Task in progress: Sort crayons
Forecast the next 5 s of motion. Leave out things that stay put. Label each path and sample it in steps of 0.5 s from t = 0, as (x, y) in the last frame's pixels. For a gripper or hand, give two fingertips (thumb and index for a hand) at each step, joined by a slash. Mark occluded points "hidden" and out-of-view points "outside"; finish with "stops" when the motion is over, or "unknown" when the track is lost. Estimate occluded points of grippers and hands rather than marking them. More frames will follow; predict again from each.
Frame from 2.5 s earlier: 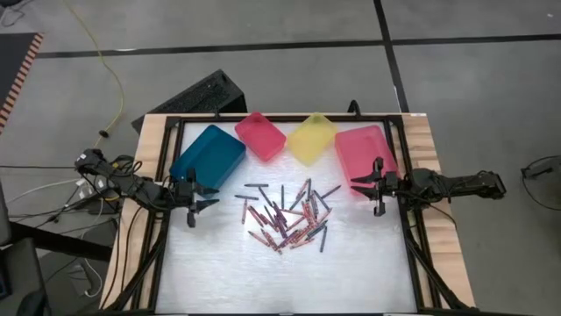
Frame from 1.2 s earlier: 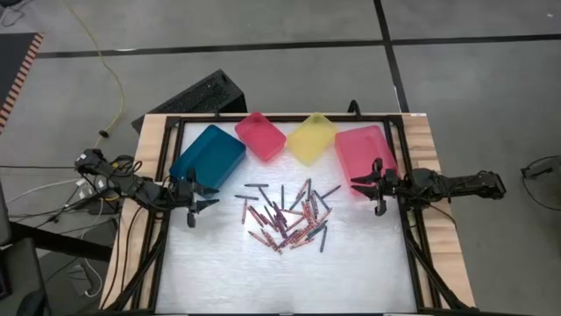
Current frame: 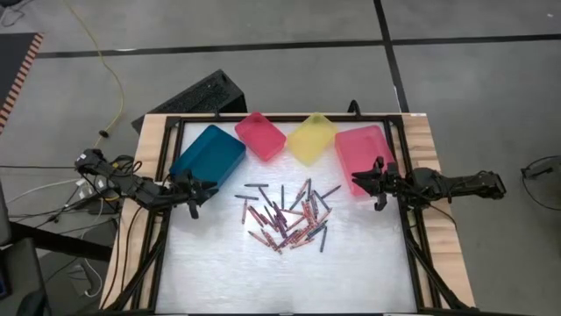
robot's left gripper: (217, 184)/(218, 190) (215, 180)/(217, 185) (215, 179)/(217, 184) (214, 180)/(214, 186) (212, 175)/(212, 182) stops
robot's right gripper: (348, 181)/(349, 175) (348, 180)/(349, 175) (352, 173)/(352, 168) (355, 163)/(355, 157) (317, 167)/(319, 161) (290, 183)/(292, 172) (288, 200)/(286, 190) (301, 190)/(297, 181) (304, 186)/(301, 178) (308, 188)/(304, 181) (307, 187)/(307, 186)

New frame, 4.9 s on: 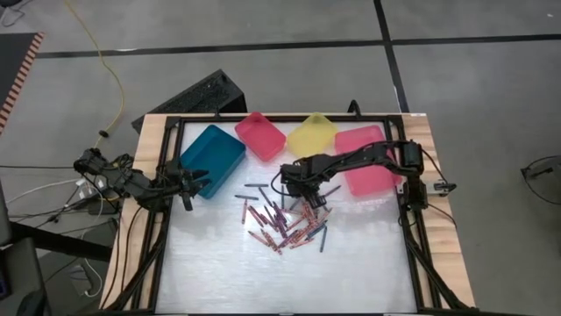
robot's right gripper: (307, 186)/(306, 185) (305, 186)/(305, 186) (321, 163)/(321, 163) (363, 141)/(363, 141) (365, 144)/(366, 144) (363, 152)/(367, 150) (329, 164)/(333, 158) (324, 193)/(324, 185) (325, 195)/(324, 187) (329, 201)/(327, 193) (330, 197)/(330, 197)

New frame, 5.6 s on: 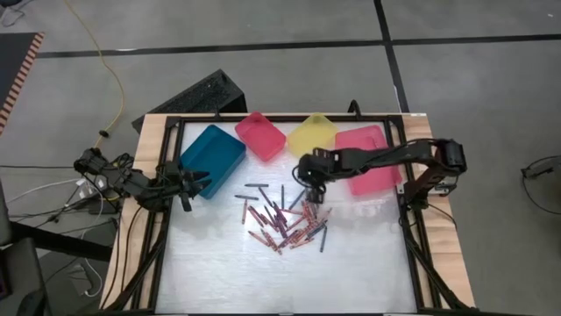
purple crayon: hidden (266, 136) (257, 119) hidden (251, 140) stops
robot's right gripper: (305, 177)/(305, 177) (266, 128)/(266, 128) (256, 115)/(256, 114) (263, 118)/(266, 115) (252, 172)/(252, 167) (251, 180)/(251, 175) (252, 185)/(252, 180) (253, 185)/(253, 181) (261, 191)/(260, 186) (264, 196)/(262, 188) (266, 195)/(264, 187)

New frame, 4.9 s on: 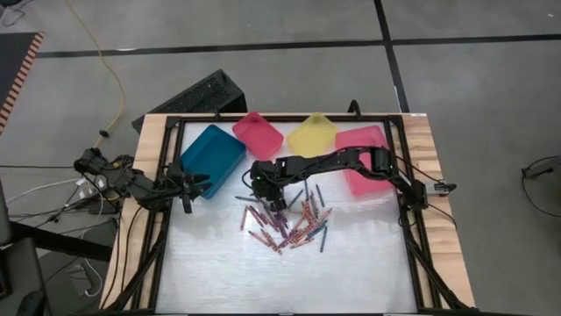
blue crayon: (260, 190) (260, 190) (260, 189) (243, 166) (226, 144) (227, 150) (228, 156) (229, 159) (229, 155) (232, 150) (232, 148)
robot's left gripper: (210, 178)/(212, 184) (210, 178)/(212, 184) (210, 178)/(212, 184) (210, 177)/(212, 184) (211, 180)/(212, 187) (211, 180)/(212, 186) (211, 180)/(212, 186) (211, 180)/(212, 186) (210, 177)/(212, 184) (210, 176)/(211, 182) (190, 147)/(192, 153)
robot's right gripper: (266, 195)/(264, 187) (268, 191)/(268, 189) (265, 187)/(265, 187) (238, 164)/(238, 163) (225, 141)/(225, 141) (223, 145)/(223, 144) (225, 148)/(226, 146) (228, 146)/(229, 142) (277, 147)/(279, 143) (308, 161)/(309, 157) (303, 142)/(303, 138)

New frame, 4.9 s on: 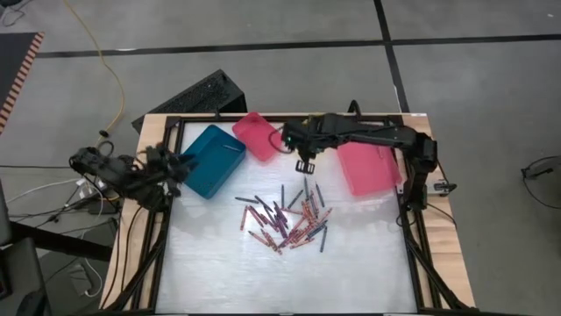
hand on the right: outside outside (340, 310)/(354, 297) (352, 292)/(365, 278) (375, 269)/(387, 254) (387, 260)/(399, 245) (392, 258)/(404, 244) (373, 270)/(385, 254) outside outside outside
robot's left gripper: (195, 153)/(198, 160) (162, 118)/(167, 124) (153, 110)/(160, 117) (145, 104)/(153, 111) (129, 97)/(138, 102) (117, 91)/(125, 95) (114, 89)/(122, 92) (115, 86)/(123, 91) (123, 92)/(130, 97) (151, 120)/(154, 127) (175, 145)/(177, 153)
robot's right gripper: (304, 149)/(305, 145) (300, 116)/(301, 113) (293, 98)/(295, 95) (303, 76)/(305, 72) (333, 61)/(335, 58) (341, 59)/(344, 56) (347, 58)/(349, 55) (327, 60)/(329, 57) (297, 116)/(298, 113) (304, 155)/(304, 152) (295, 182)/(295, 178)

